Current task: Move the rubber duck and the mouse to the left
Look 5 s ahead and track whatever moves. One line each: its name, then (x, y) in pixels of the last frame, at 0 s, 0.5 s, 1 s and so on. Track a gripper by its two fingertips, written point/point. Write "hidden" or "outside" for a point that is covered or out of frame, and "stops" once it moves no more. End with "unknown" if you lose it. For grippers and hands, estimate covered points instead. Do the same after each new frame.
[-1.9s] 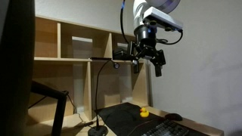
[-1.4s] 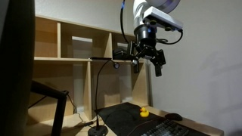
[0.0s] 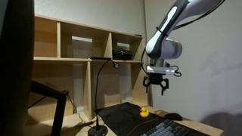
yellow rubber duck: (144, 113) (144, 113) (144, 113) (144, 113) (144, 113) (144, 113) (144, 113) (144, 112) (145, 112) (145, 111) (139, 122)
gripper: (161, 95)/(147, 93) (164, 97)/(151, 95) (158, 104)/(148, 100) (154, 105)/(146, 101) (147, 110)/(142, 104) (146, 114)/(141, 107) (145, 113)/(143, 110) (144, 113)/(143, 111) (143, 110)/(141, 109) (147, 111)/(145, 110) (142, 121)/(139, 120)

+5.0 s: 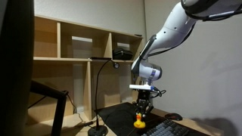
yellow rubber duck: (139, 122) (134, 133) (121, 132) (114, 134) stops
gripper: (142, 121)/(139, 120) (136, 134)/(133, 134) (123, 131)/(120, 130) outside outside/(111, 134) (126, 134)/(112, 130) (143, 115)/(132, 111) (147, 110)/(137, 105) (161, 104)/(154, 99) (164, 105)/(158, 100) (177, 110)/(171, 104)

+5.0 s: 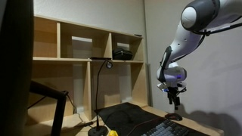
black and red wired mouse: (174, 117) (174, 117) (174, 117) (174, 117) (173, 117) (164, 107) (149, 97) (143, 101) (138, 111) (135, 122) (130, 128)
gripper: (177, 110)/(171, 104) (177, 112)/(172, 107) (177, 117)/(172, 112) (178, 121)/(173, 116) (176, 120)/(173, 116) (167, 112)/(164, 108) (150, 99)/(146, 96) (149, 103)/(144, 100) (140, 116)/(133, 113) (140, 121)/(132, 118) outside/(125, 134)

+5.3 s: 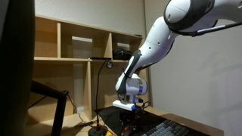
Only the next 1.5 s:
gripper: (133, 134)/(124, 130) (136, 129)/(124, 125) (142, 103)/(131, 101) (143, 98)/(133, 95)

